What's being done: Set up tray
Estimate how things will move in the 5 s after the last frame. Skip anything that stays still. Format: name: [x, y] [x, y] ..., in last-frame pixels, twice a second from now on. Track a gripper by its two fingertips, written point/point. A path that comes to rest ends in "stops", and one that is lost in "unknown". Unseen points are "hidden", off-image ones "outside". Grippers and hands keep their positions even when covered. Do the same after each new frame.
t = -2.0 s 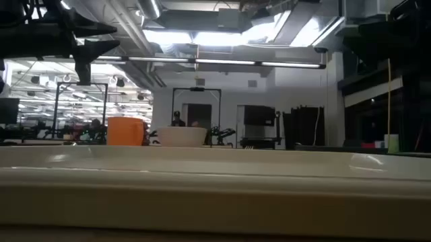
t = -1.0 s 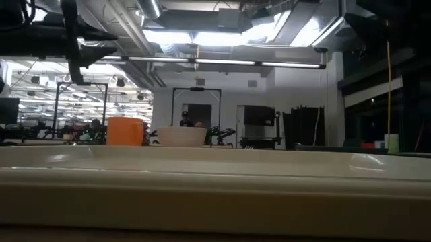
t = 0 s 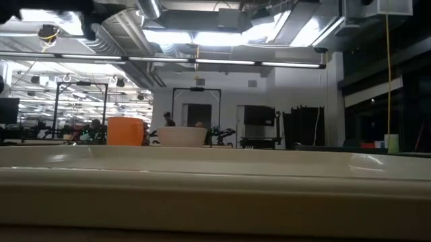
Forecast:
orange mug: [126, 132] [126, 132] [126, 132] [126, 132] [126, 131] [125, 130] [125, 129] [127, 126] [129, 124] [131, 124] [130, 130]
robot's left gripper: [128, 3]/outside [152, 3]/outside [123, 70]/[126, 69] [132, 105]/[131, 105] [129, 118]/[129, 117] [128, 130]/[128, 130] [138, 91]/[138, 91] [137, 46]/[137, 46] [129, 107]/[129, 107] [130, 115]/[130, 115] [126, 121]/[126, 121]
robot's right gripper: outside outside outside outside outside outside outside outside outside outside/[306, 5] outside/[307, 7]

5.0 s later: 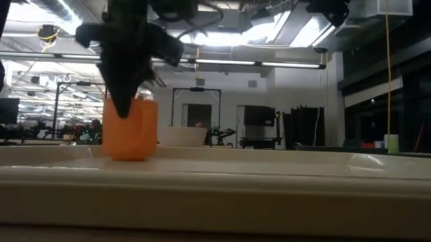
orange mug: [130, 130] [120, 130] stops
dark green plate: [340, 149] [340, 149] [340, 149] [340, 148] [335, 145] [333, 149] [333, 149] [333, 149] [333, 149] [333, 149] [326, 141]
robot's left gripper: [126, 121]/[126, 121] [121, 128]/[119, 128] [138, 76]/[137, 70] [176, 12]/[183, 7] [182, 7]/[190, 1] [182, 7]/[190, 1] [183, 15]/[190, 11] [183, 17]/[190, 13] [184, 17]/[191, 12] [184, 17]/[191, 12] [156, 16]/[166, 15]
robot's right gripper: outside/[307, 7] outside/[307, 7] [317, 8]/[311, 21] [333, 123]/[336, 123] [329, 161]/[336, 156] [326, 148]/[331, 148] [325, 143]/[331, 148] [315, 143]/[321, 146] [315, 161]/[322, 158] [320, 160]/[321, 159] [326, 136]/[326, 136]

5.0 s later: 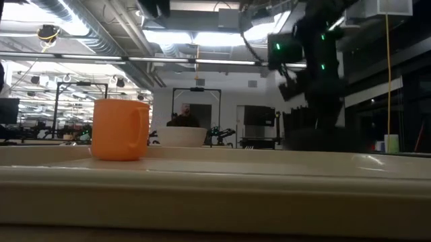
dark green plate: [326, 141] [285, 81] [247, 5] [180, 39] [158, 67] [135, 95] [115, 124] [109, 135] [103, 146] [101, 150] [101, 150]
robot's left gripper: [156, 16]/[166, 15] [139, 3]/[148, 2] outside outside outside outside outside outside outside outside [173, 20]/[176, 18]
robot's right gripper: [326, 136]/[326, 136] [293, 52]/[293, 52] outside outside outside [161, 98]/[161, 98] [93, 109]/[94, 110] [66, 95]/[74, 102] [140, 70]/[144, 92] [224, 35]/[231, 36] [271, 35]/[276, 33]

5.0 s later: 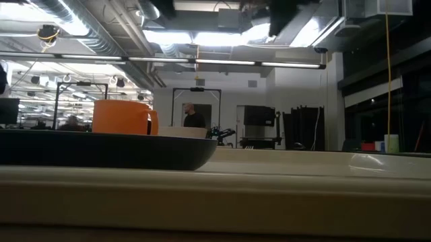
white ribbed bowl: [182, 137] [182, 137] [182, 137] [182, 137] [186, 128] [192, 112] [199, 96] [192, 35] [143, 18] [107, 71] [95, 92]
robot's left gripper: [173, 20]/[176, 18] [194, 88]/[197, 85] [193, 105]/[198, 105] [191, 122]/[197, 123] [182, 137]/[189, 139] [185, 140]/[185, 140] [210, 99]/[210, 99] [208, 9]/[208, 9] outside [76, 76]/[75, 76] [95, 90]/[74, 82]
robot's right gripper: [271, 35]/[276, 33] [293, 45]/[296, 48] [292, 42]/[292, 45] [290, 41]/[290, 45] [289, 39]/[289, 43] [287, 36]/[287, 41] [287, 36]/[287, 41] [288, 37]/[288, 43] [290, 39]/[292, 47] [294, 37]/[295, 47] [313, 49]/[313, 59]

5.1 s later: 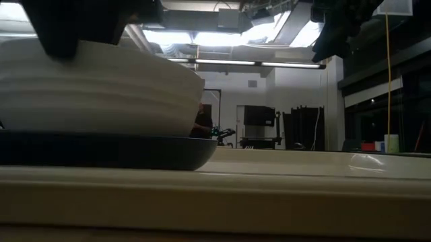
robot's left gripper: [105, 82]/[76, 66] outside outside outside outside outside outside outside outside outside outside
robot's right gripper: [313, 49]/[313, 59] [317, 51]/[317, 61] [366, 52]/[362, 65] [426, 57]/[413, 73] outside outside outside outside outside outside outside

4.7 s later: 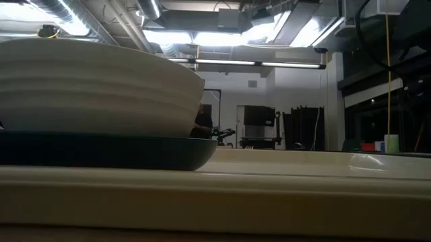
teal napkin: hidden hidden hidden hidden hidden hidden hidden hidden [422, 132] [406, 82] [386, 60]

